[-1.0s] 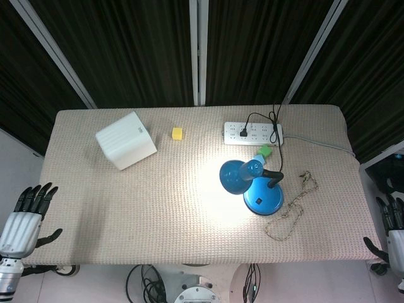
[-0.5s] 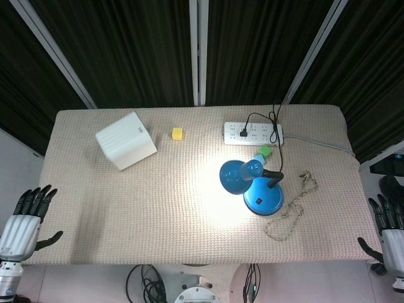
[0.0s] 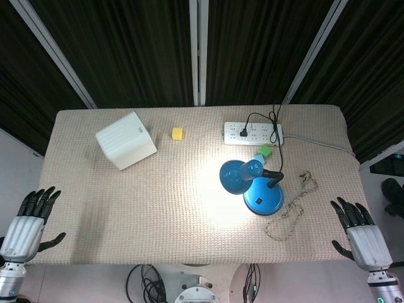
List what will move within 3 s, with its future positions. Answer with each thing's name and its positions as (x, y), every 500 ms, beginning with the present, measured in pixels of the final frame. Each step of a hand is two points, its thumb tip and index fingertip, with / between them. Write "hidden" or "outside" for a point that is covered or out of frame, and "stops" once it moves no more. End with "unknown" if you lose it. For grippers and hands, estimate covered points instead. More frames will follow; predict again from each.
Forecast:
left robot hand: (64, 234)/(60, 191) (63, 234)/(57, 192) (61, 234)/(54, 191) (59, 234)/(51, 191) stops
right robot hand: (333, 241)/(331, 202) (298, 245)/(283, 209) (281, 239)/(262, 202) (275, 236)/(258, 200) (277, 235)/(258, 199) (278, 232)/(260, 197) (280, 230)/(263, 194)

